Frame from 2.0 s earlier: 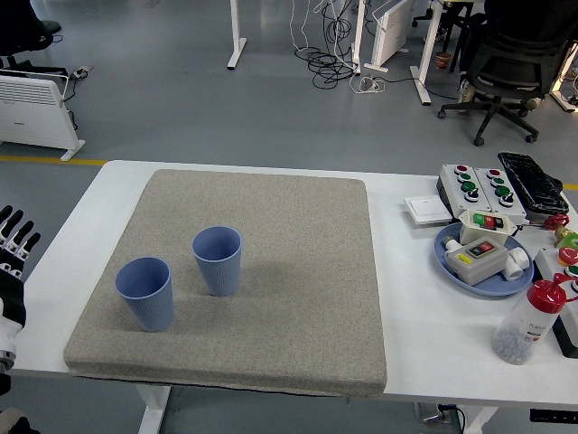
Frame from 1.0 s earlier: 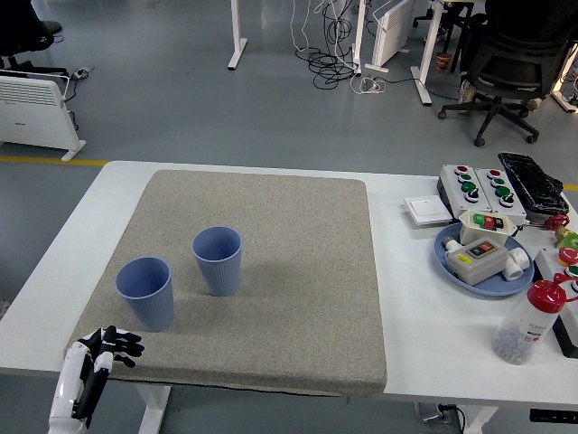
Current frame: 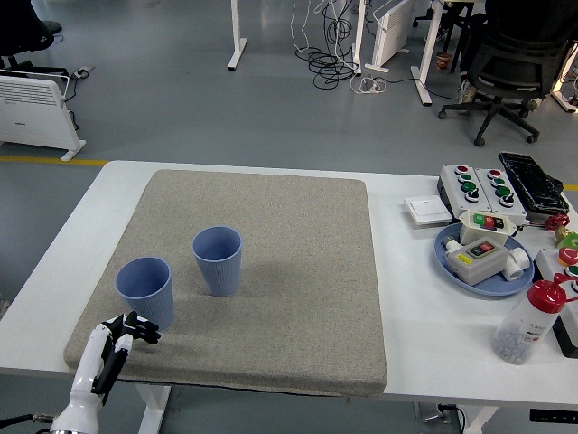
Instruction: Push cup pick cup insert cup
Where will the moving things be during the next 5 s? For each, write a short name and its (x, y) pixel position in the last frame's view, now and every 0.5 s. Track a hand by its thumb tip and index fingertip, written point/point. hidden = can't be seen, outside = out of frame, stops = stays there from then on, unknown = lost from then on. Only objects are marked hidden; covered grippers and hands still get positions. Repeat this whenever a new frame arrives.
blue ribbed cup: (147, 293) (147, 292) (154, 278) (158, 266) (161, 254) (164, 245) (166, 239) (168, 234) (170, 225) stops
white and black robot hand: (133, 315)/(156, 327) (144, 309)/(165, 324) (154, 294)/(175, 307) (162, 279)/(180, 293) (163, 264)/(182, 279) (163, 253)/(182, 268) (166, 247)/(184, 261) (171, 242)/(189, 257) (173, 228)/(190, 244) (146, 219)/(164, 234) (129, 172)/(147, 183)

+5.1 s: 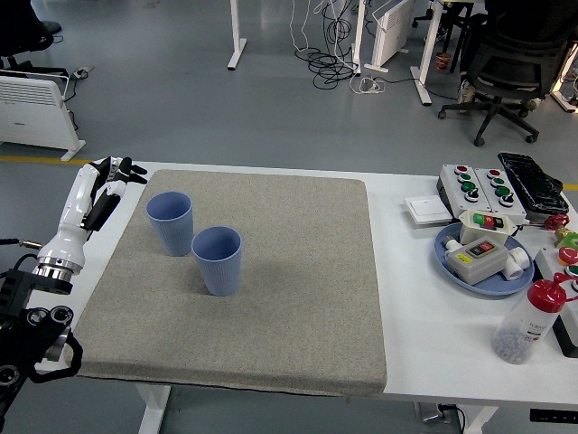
blue ribbed cup: (218, 259) (218, 259) (218, 259) (217, 260) (214, 262) (218, 233) (197, 187) (171, 175) (161, 184) (163, 193) (170, 215)
white and black robot hand: (126, 160)/(144, 171) (252, 242)/(243, 183) (236, 278)/(242, 216) (230, 278)/(241, 225) (226, 274)/(234, 233) (230, 246)/(241, 203) (210, 199)/(219, 156) (185, 184)/(191, 144) (174, 190)/(178, 151) (174, 195)/(176, 151) (171, 182)/(166, 124)

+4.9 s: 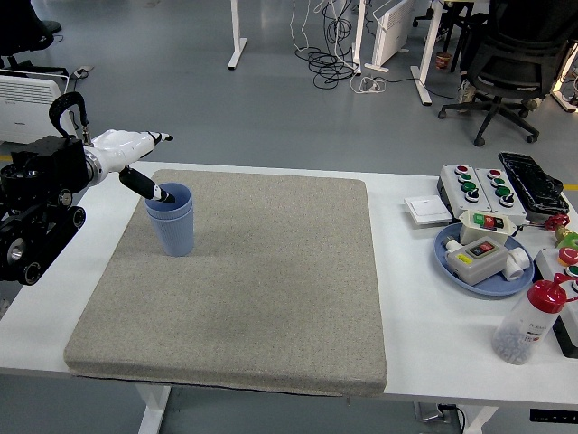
white and black robot hand: (172, 199)/(171, 137) (167, 116)/(146, 72) (105, 89)/(111, 80) (40, 151)/(75, 152) (26, 203)/(63, 198) (18, 210)/(54, 203) (10, 203)/(48, 196) (5, 202)/(42, 195) stops

